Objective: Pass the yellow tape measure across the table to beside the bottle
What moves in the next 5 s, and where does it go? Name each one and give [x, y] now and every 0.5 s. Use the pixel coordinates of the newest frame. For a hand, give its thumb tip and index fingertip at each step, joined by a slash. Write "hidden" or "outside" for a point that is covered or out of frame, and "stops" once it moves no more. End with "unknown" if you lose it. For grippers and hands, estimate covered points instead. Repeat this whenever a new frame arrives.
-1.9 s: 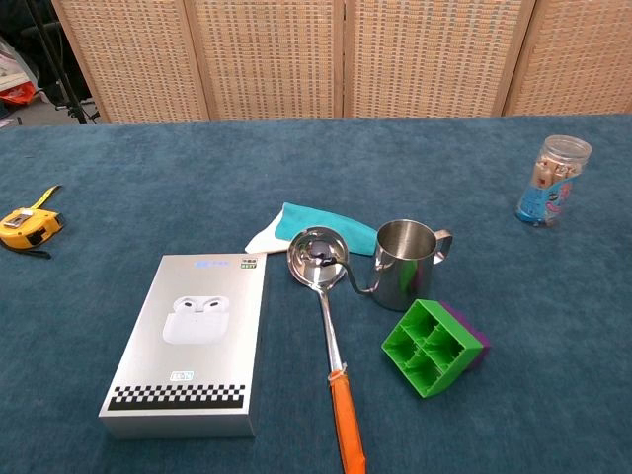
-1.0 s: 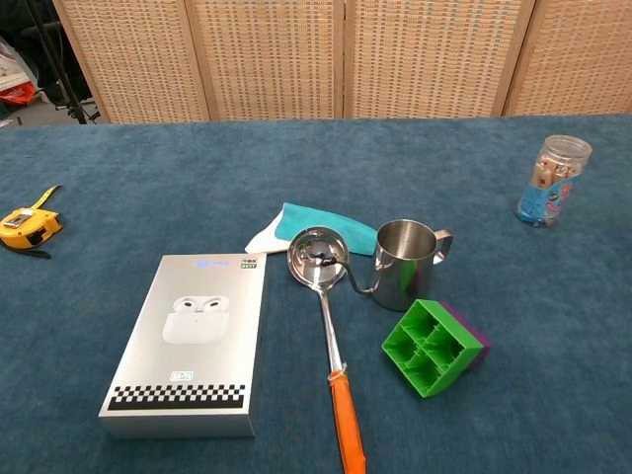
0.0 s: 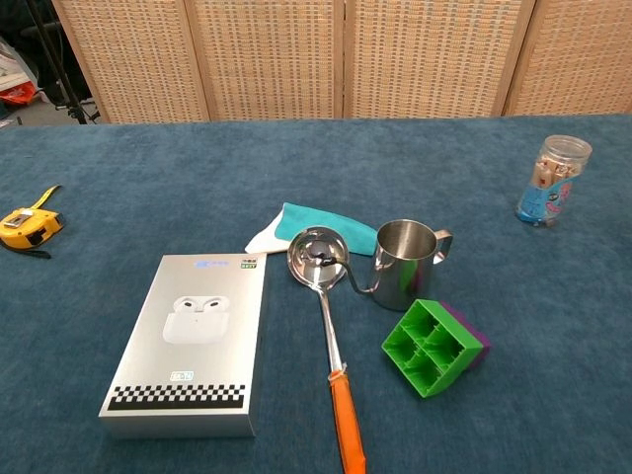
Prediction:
yellow tape measure: [30, 227] [30, 227] [30, 227] [30, 227] [30, 227] [30, 227] [30, 227] [29, 228] [29, 222] [37, 196] [66, 163]
left robot hand: outside outside [0, 223]/[22, 180] [0, 229]/[34, 193] [0, 234]/[42, 204] [0, 236]/[43, 209] [0, 237]/[42, 210] [2, 241]/[42, 211] [5, 236]/[41, 205] [14, 211]/[48, 179] [41, 179]/[77, 145]

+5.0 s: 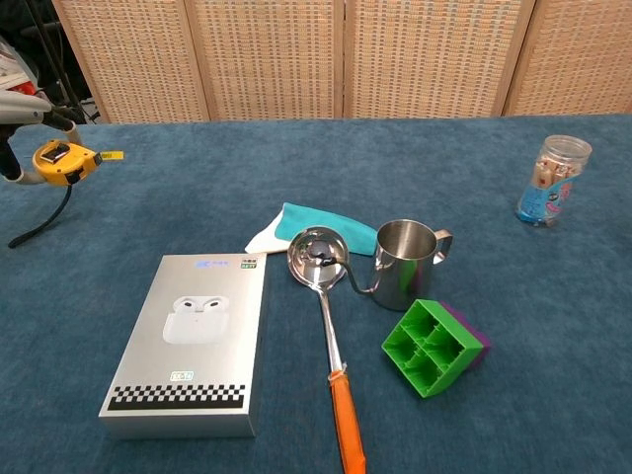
yellow tape measure: [66, 163] [145, 143] [250, 123] [316, 154] [336, 181] [331, 190] stops
left robot hand: [41, 179]/[77, 145] [123, 158]/[156, 125] [229, 136]/[258, 105] [295, 169]/[323, 137] [309, 195]/[341, 147] [267, 161]/[300, 96] [140, 114]/[176, 36] outside outside outside outside
right robot hand: outside outside outside outside outside outside outside outside outside [615, 128]/[582, 7] [468, 112]/[428, 24]

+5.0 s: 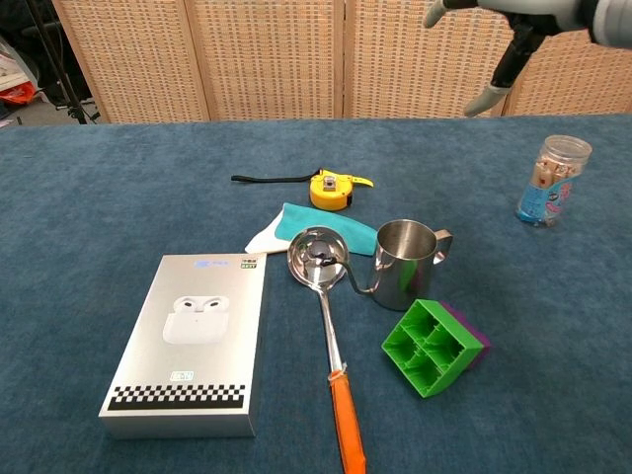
right robot hand: [468, 112]/[428, 24] [387, 160]/[359, 100] [361, 188]/[343, 136] [340, 198]/[326, 152] [340, 202]/[327, 156] [338, 207]/[326, 164] [335, 213]/[324, 173] [334, 214]/[325, 176] [335, 213]/[328, 178] [339, 212]/[334, 179] [340, 211]/[337, 179]

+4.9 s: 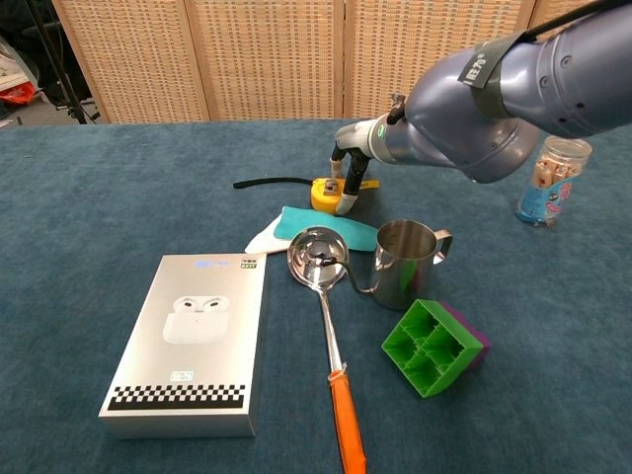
yellow tape measure: [333, 195] [334, 192] [342, 186] [359, 177] [380, 169] [405, 157] [435, 147] [475, 156] [507, 176] stops
right robot hand: [340, 212]/[337, 180] [342, 207]/[340, 176] [350, 199]/[348, 169] [368, 190]/[365, 159] [385, 178]/[382, 148] [409, 163]/[406, 133] [438, 152]/[436, 122] [473, 146]/[474, 119] [494, 144]/[495, 118] [478, 135]/[475, 108] [459, 111]/[447, 55]

